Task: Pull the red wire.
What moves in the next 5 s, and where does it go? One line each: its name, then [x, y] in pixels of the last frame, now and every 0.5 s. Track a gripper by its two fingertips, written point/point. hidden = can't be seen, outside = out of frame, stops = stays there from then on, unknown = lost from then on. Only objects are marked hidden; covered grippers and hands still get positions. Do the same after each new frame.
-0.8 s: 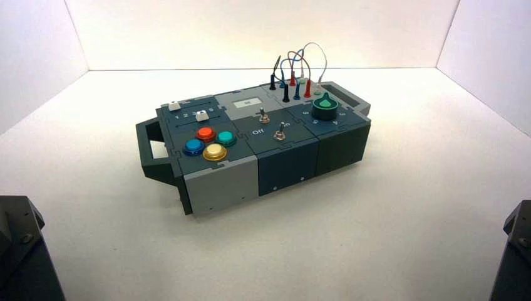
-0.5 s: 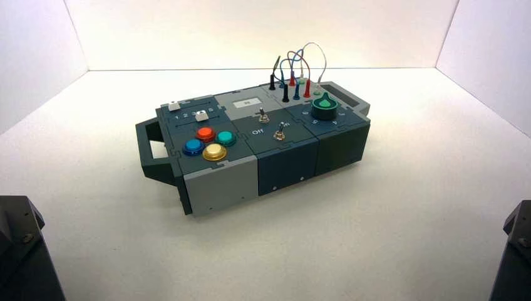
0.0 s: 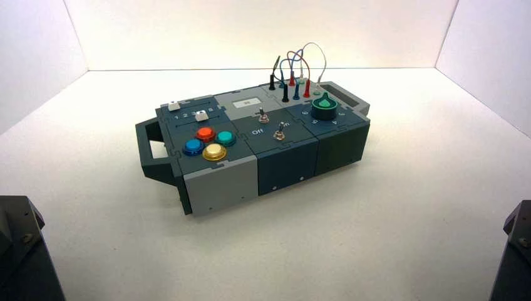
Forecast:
robot's right gripper: outside outside [393, 3]/[420, 11] [322, 42]/[353, 47] [303, 68]/[337, 68] [295, 72]/[328, 68] [304, 76]/[336, 71] [297, 77]/[329, 73] [294, 82]/[325, 78] [295, 88]/[323, 84] [299, 89]/[315, 87]

